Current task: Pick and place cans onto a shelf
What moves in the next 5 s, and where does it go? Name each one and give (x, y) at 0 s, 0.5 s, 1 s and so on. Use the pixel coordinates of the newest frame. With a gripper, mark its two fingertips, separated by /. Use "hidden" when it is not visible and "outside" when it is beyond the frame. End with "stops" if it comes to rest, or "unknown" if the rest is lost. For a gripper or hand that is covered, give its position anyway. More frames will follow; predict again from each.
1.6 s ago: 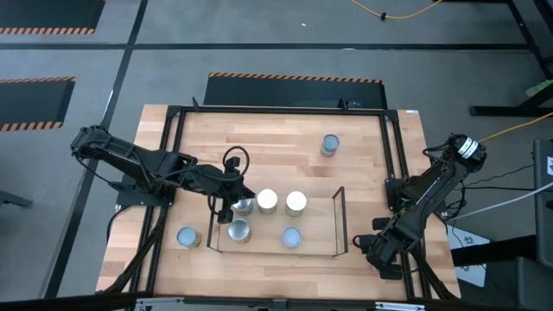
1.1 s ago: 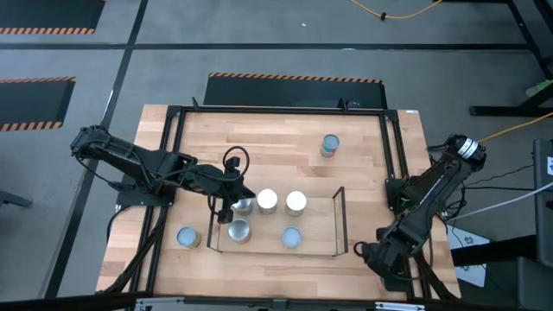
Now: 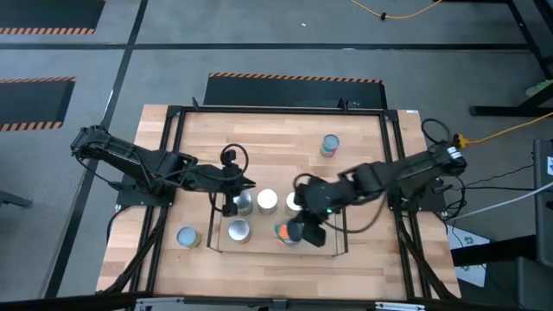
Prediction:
orange-labelled can: (287, 232) (280, 232) (274, 232) stops
robot's left gripper: (256, 184)/(256, 186) (251, 178)/(251, 178) (251, 178)/(251, 179) (251, 178)/(251, 178) (251, 178)/(251, 179) (251, 178)/(251, 179) (251, 178)/(251, 179) (251, 178)/(251, 179) (251, 179)/(251, 179) (250, 178)/(250, 180) (251, 172)/(253, 179)
robot's right gripper: (296, 222)/(296, 221) (280, 214)/(280, 214) (275, 220)/(275, 219) (274, 223)/(274, 223) (275, 224)/(275, 223) (275, 225)/(275, 225) (275, 225)/(275, 225) (274, 226)/(275, 223) (275, 226)/(275, 223) (291, 212)/(291, 208) (327, 163)/(328, 159)

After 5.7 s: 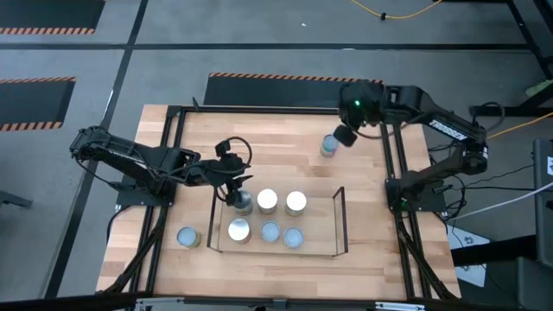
pink and teal can: (329, 145) (329, 145) (329, 145) (329, 145) (329, 145) (329, 145) (329, 145) (329, 145) (329, 145) (328, 151) (325, 172)
robot's right gripper: (340, 118)/(342, 115) (340, 112)/(343, 109) (335, 120)/(338, 115) (333, 127)/(336, 122) (330, 128)/(332, 124) (330, 131)/(331, 127) (332, 139)/(334, 134) (331, 139)/(333, 135) (332, 137)/(332, 137) (329, 142)/(329, 142) (326, 161)/(326, 161)

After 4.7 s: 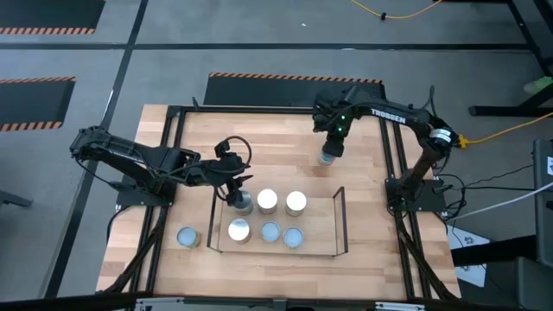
pink and teal can: (328, 154) (323, 185) (321, 200) (319, 207) stops
robot's right gripper: (331, 146)/(331, 145) (325, 175)/(325, 174) (321, 195)/(321, 195) stops

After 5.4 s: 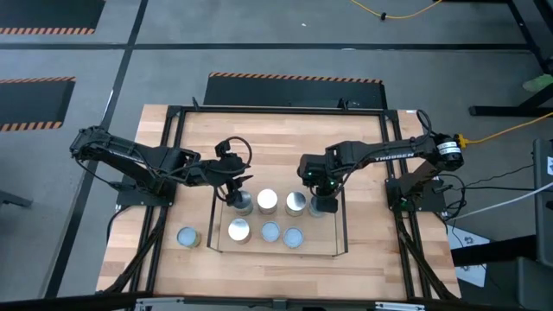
robot's left gripper: (251, 167)/(253, 175) (251, 167)/(253, 175) (251, 167)/(253, 175) (251, 167)/(253, 175) (251, 167)/(253, 175) (251, 167)/(253, 175) (254, 167)/(257, 175) (223, 203)/(227, 208) (184, 225)/(190, 229) (165, 233)/(173, 235) (174, 240)/(182, 242)
robot's right gripper: (319, 197)/(319, 195) (321, 197)/(321, 195) (318, 196)/(318, 194) (320, 200)/(321, 186) (329, 191)/(328, 175) (344, 181)/(343, 164) (344, 189)/(342, 173) stops

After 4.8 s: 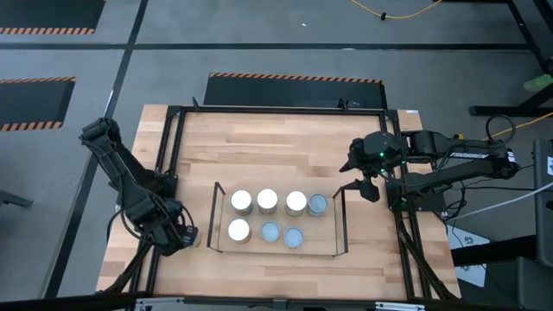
yellow-green can: (188, 238) (188, 238) (186, 242) (184, 246) (185, 233) (195, 208) (205, 178) (217, 146) (238, 149) (259, 152) (275, 154)
robot's left gripper: (171, 237)/(178, 239) (175, 241)/(182, 243) (173, 243)/(177, 244) (174, 240)/(175, 240) (174, 231)/(175, 231) (180, 206)/(181, 206) (194, 181)/(194, 181) (204, 144)/(205, 144) (255, 135)/(255, 135) (277, 139)/(278, 140) (273, 146)/(273, 146)

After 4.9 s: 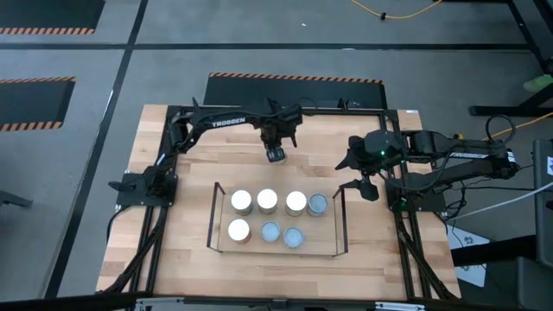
robot's left gripper: (273, 145)/(273, 146) (269, 150)/(269, 151) (273, 147)/(274, 151) (273, 141)/(274, 145) (263, 148)/(264, 153) (252, 176)/(252, 181) (251, 182)/(251, 187) stops
robot's right gripper: (340, 187)/(336, 170) (340, 187)/(336, 170) (340, 187)/(336, 170) (336, 185)/(333, 168) (319, 178)/(316, 160) (293, 174)/(289, 157) (287, 166)/(280, 151) (282, 166)/(274, 153) (281, 167)/(274, 156) stops

